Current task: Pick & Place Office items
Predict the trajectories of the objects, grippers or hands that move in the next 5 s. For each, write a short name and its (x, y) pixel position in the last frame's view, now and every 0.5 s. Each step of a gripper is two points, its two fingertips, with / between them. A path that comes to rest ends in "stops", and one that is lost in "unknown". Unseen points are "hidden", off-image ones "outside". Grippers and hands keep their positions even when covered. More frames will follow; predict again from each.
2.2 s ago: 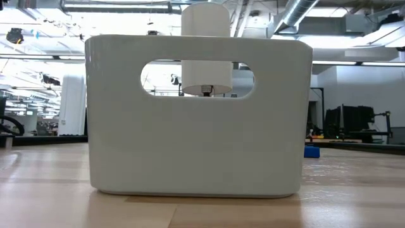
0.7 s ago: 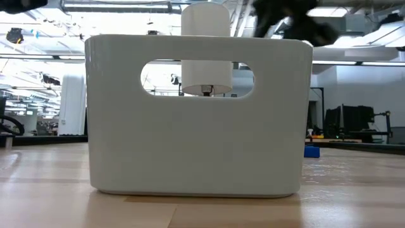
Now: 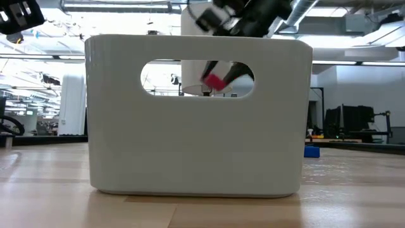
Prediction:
red block eraser: (215, 82) (211, 99) hidden hidden hidden hidden hidden hidden hidden hidden hidden
blue block eraser: (308, 151) (308, 151) (308, 151) (308, 151) (308, 151) (308, 151) (309, 151) (310, 151) (311, 151) (306, 137) (287, 108)
right gripper: (202, 80)/(220, 89) (197, 102)/(217, 107) (194, 102)/(221, 109) (194, 89)/(218, 98) (223, 103)/(251, 110) (260, 124)/(293, 128) (285, 141)/(320, 143) (290, 151)/(325, 153) (296, 156)/(326, 158) (297, 140)/(316, 141) (282, 108)/(293, 109)

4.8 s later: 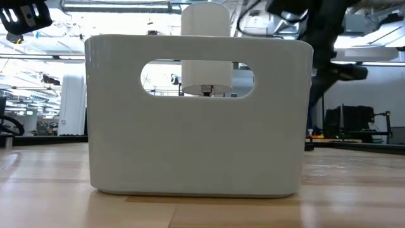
blue block eraser: (300, 115) (267, 97) (231, 85) (204, 93) hidden hidden hidden hidden hidden hidden hidden
right gripper: (293, 115)/(306, 116) (265, 97)/(274, 99) (235, 86)/(239, 90) (211, 103)/(215, 109) (209, 113)/(215, 119) (209, 97)/(221, 104) (237, 82)/(253, 88) (284, 101)/(303, 104) (294, 120)/(312, 123) (292, 140)/(307, 141) (297, 147)/(308, 148)

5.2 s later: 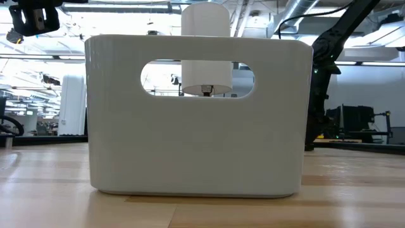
black stapler: (305, 146) (304, 140) (304, 134) (302, 116) (297, 51) (241, 59) (212, 92) (210, 92) (208, 90) (206, 89) hidden
right gripper: (298, 148)/(308, 149) (299, 141)/(308, 142) (299, 134)/(308, 136) (299, 115)/(306, 118) (292, 51)/(298, 53) (236, 59)/(245, 63) (205, 93)/(218, 97) (205, 93)/(216, 97) (204, 92)/(215, 96) (204, 96)/(214, 101) (206, 111)/(214, 115)

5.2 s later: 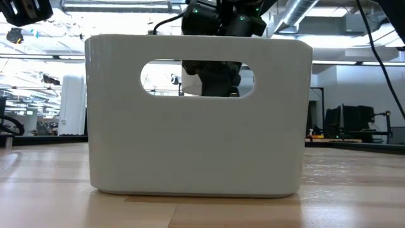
right gripper: (206, 117)/(214, 120) (202, 117)/(213, 120) (201, 116)/(214, 120) (185, 94)/(196, 102) (171, 24)/(182, 38) outside outside outside outside outside outside

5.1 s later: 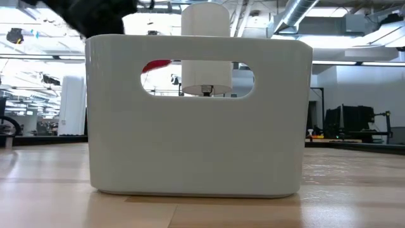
red block eraser: (155, 64) (175, 76) (201, 81) (202, 95) (199, 102) (199, 103) hidden hidden hidden hidden hidden
left gripper: (144, 65)/(148, 66) (167, 79)/(169, 78) (195, 84)/(194, 82) (194, 101)/(193, 98) (189, 112)/(189, 108) (187, 113)/(189, 109) (174, 107)/(179, 104) (152, 96)/(163, 96) (130, 85)/(146, 89) (103, 117)/(122, 117) (117, 135)/(136, 134)

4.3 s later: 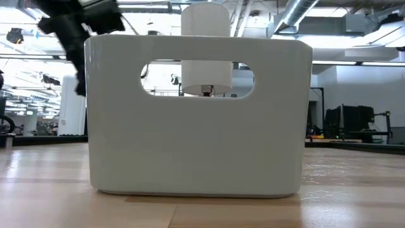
left gripper: (98, 108)/(117, 108) (110, 131)/(130, 129) (124, 140)/(143, 139) (127, 145)/(144, 144) (131, 148)/(142, 146) (132, 148)/(140, 146) (132, 120)/(138, 119) (140, 96)/(146, 94) (170, 101)/(176, 99) (190, 115)/(195, 113) (204, 118)/(209, 117)

